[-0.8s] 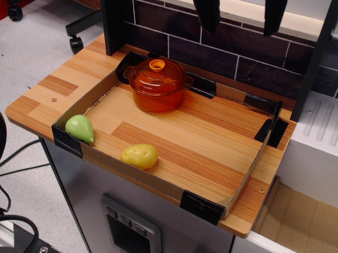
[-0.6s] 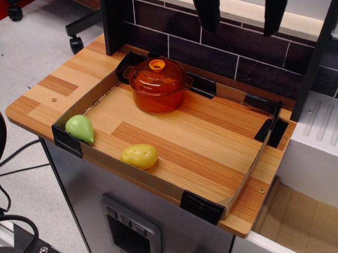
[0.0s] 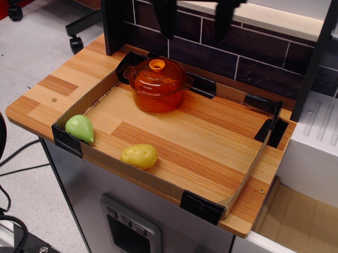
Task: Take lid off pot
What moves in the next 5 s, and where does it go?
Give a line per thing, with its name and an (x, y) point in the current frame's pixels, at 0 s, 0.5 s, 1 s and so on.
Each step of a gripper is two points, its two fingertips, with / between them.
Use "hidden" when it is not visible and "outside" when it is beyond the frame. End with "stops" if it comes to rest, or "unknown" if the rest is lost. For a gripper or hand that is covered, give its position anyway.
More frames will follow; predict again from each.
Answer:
orange transparent pot lid: (157, 76) (157, 76) (157, 76) (157, 76) (159, 67) (162, 57) (164, 46) (176, 74) (191, 119) (198, 139) (199, 163)
black robot gripper: (168, 38)/(220, 41) (130, 47)/(173, 49) (131, 60)/(170, 62) (139, 71)/(177, 73) (143, 65)/(177, 67) (147, 55)/(176, 56) (151, 45)/(175, 46) (163, 72)/(186, 74) (176, 116)/(199, 119) (183, 137)/(206, 142) (182, 145)/(212, 153)

